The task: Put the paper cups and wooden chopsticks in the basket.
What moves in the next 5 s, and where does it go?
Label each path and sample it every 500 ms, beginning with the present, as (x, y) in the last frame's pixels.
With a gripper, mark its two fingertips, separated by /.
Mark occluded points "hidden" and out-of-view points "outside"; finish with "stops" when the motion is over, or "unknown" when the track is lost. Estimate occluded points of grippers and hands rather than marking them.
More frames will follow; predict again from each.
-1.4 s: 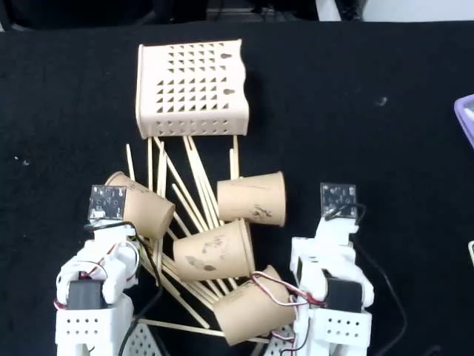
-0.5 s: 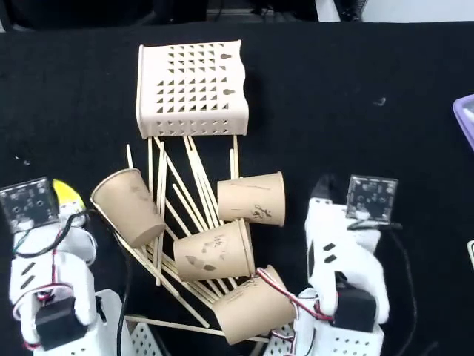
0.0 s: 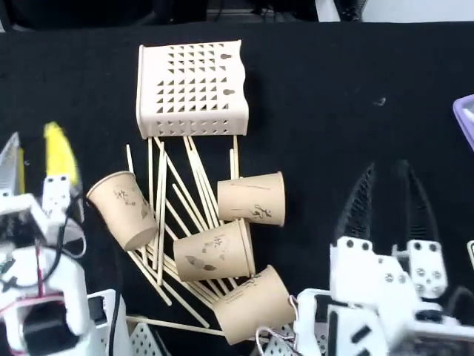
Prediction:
beige plastic basket: (192, 89) (191, 89) (190, 89) (169, 84) (118, 73) (99, 69) (100, 70) (143, 69) (174, 74) (165, 74) (164, 80)
brown paper cup with leaf print: (123, 209) (119, 212) (115, 215) stops
left gripper: (16, 133)/(50, 124) (53, 112)/(81, 104) (89, 91)/(112, 83) (93, 81)/(112, 74) (47, 87)/(66, 81) (49, 85)/(69, 77) (83, 78)/(104, 65) (112, 77)/(129, 70) (137, 81)/(151, 75) (127, 81)/(141, 75) (123, 84)/(136, 78)
right gripper: (372, 163)/(404, 161) (348, 156)/(374, 155) (325, 149)/(344, 148) (311, 145)/(326, 145) (311, 145)/(326, 145) (309, 146)/(324, 145) (306, 147)/(321, 146) (305, 148)/(320, 146) (305, 148)/(320, 146) (305, 148)/(320, 146) (299, 142)/(315, 140)

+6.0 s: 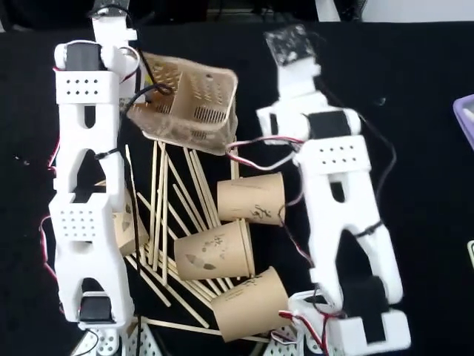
beige plastic basket: (184, 102) (181, 106) (178, 110) (175, 114) (181, 97) (183, 89) stops
brown paper cup: (253, 199) (253, 199) (253, 199) (253, 199) (253, 199) (253, 199) (253, 199) (253, 199) (255, 147) (257, 95) (213, 36)
brown paper cup with leaf print: (113, 217) (113, 217) (113, 217) (113, 217) (113, 217) (113, 217) (113, 217) (113, 217) (115, 221) (116, 225) (118, 230)
left gripper: (133, 96)/(147, 92) (130, 102)/(143, 98) (127, 107)/(140, 104) (124, 113)/(136, 110) (114, 84)/(134, 79) (95, 56)/(126, 48) (89, 121)/(113, 112) (83, 185)/(99, 177) (85, 191)/(102, 181) (87, 197)/(105, 185) (90, 200)/(107, 188)
right gripper: (278, 125)/(298, 120) (266, 122)/(285, 117) (254, 120)/(273, 114) (241, 117)/(261, 111) (251, 117)/(271, 110) (264, 119)/(286, 111) (261, 165)/(286, 156) (259, 212)/(286, 200) (266, 167)/(290, 154) (273, 122)/(293, 108) (233, 62)/(249, 49)

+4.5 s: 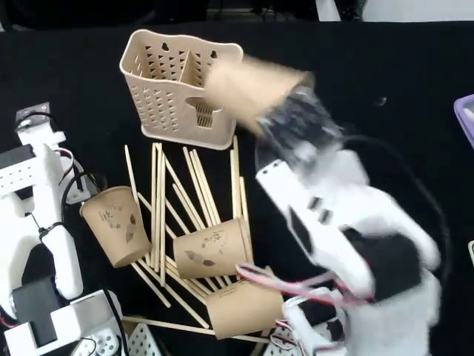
beige plastic basket: (183, 89) (183, 89) (183, 89) (183, 89) (181, 90) (171, 93) stops
brown paper cup: (257, 95) (213, 36) (223, 43) (211, 54) (207, 56) (193, 65) (197, 63) (200, 61) (203, 56) (207, 49) (204, 57)
right gripper: (273, 122)/(293, 108) (233, 62)/(249, 49) (238, 59)/(247, 43) (228, 59)/(240, 44) (218, 52)/(233, 42) (195, 66)/(210, 54) (195, 72)/(210, 59) (194, 78)/(209, 63) (197, 76)/(212, 61) (201, 68)/(216, 53) (205, 69)/(220, 55)

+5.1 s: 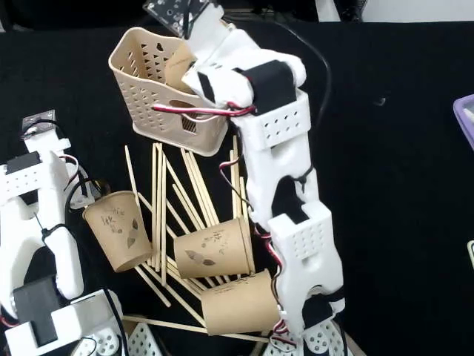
brown paper cup: (204, 59) (204, 55) (204, 53) (200, 55) (205, 58) (196, 79) stops
brown paper cup with leaf print: (118, 230) (118, 230) (118, 230) (118, 230) (118, 230) (118, 230) (118, 230) (118, 230) (119, 231) (124, 241) (129, 252)
left gripper: (90, 200)/(107, 188) (90, 200)/(107, 188) (90, 200)/(107, 188) (90, 200)/(107, 188) (90, 200)/(107, 188) (90, 200)/(107, 188) (90, 200)/(107, 188) (86, 197)/(105, 185) (90, 187)/(115, 189) (103, 199)/(119, 214) (116, 211)/(122, 238)
right gripper: (206, 68)/(221, 55) (206, 67)/(219, 52) (208, 65)/(218, 49) (204, 67)/(211, 50) (210, 70)/(217, 54) (209, 77)/(224, 50) (203, 70)/(228, 49) (253, 88)/(280, 68) (314, 177)/(339, 160) (317, 193)/(341, 177) (319, 210)/(343, 194)

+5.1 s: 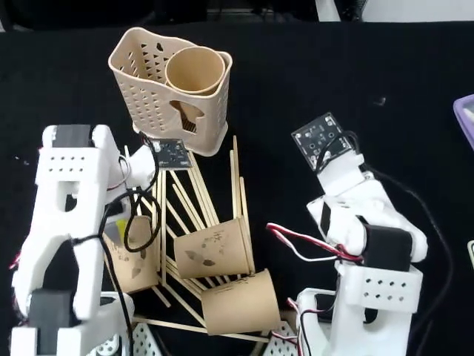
beige plastic basket: (173, 91) (173, 91) (173, 91) (173, 91) (173, 91) (173, 91) (173, 91) (172, 93) (172, 96) (172, 98) (185, 97)
brown paper cup: (194, 80) (194, 80) (194, 80) (194, 80) (194, 80) (194, 80) (194, 80) (193, 83) (193, 87) (192, 90) (213, 79)
brown paper cup with leaf print: (130, 254) (131, 256) (113, 241) (69, 188) (54, 127) (110, 92) (166, 57) (181, 59) (184, 70) (188, 82) (213, 68)
left gripper: (118, 214)/(123, 243) (124, 217)/(128, 242) (141, 222)/(147, 235) (104, 181)/(116, 190) (78, 123)/(100, 122) (125, 88)/(149, 81) (172, 53)/(198, 41) (173, 58)/(195, 47) (161, 73)/(180, 65) (150, 88)/(165, 82) (172, 68)/(185, 62)
right gripper: (320, 214)/(344, 197) (318, 215)/(342, 199) (321, 214)/(345, 198) (328, 211)/(350, 197) (329, 208)/(349, 201) (327, 214)/(345, 209) (325, 220)/(340, 218) stops

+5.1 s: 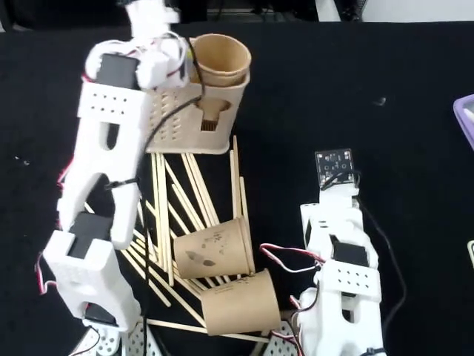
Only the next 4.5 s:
beige plastic basket: (188, 96) (179, 95) (179, 95) (179, 90) (177, 82) (172, 81) (171, 84) (170, 88) (169, 87) (165, 86)
brown paper cup: (218, 76) (202, 73) (201, 72) (203, 70) (200, 63) (191, 60) (192, 70) (192, 76) (190, 76) (187, 74)
brown paper cup with leaf print: (219, 65) (202, 62) (200, 62) (203, 60) (200, 52) (190, 50) (191, 62) (191, 71) (189, 71) (185, 69)
left gripper: (178, 62)/(191, 56) (126, 48)/(147, 38) (119, 60)/(138, 51) (124, 67)/(139, 60) (124, 63)/(137, 57) (118, 67)/(131, 61) (120, 75)/(133, 70) (118, 82)/(131, 76) (117, 81)/(130, 75) (114, 80)/(127, 74)
right gripper: (324, 222)/(339, 220) (324, 222)/(339, 220) (324, 222)/(339, 220) (324, 222)/(339, 220) (324, 222)/(339, 220) (324, 222)/(339, 220) (324, 222)/(339, 220) (320, 199)/(336, 196) (243, 94)/(269, 87) (200, 65)/(227, 62)

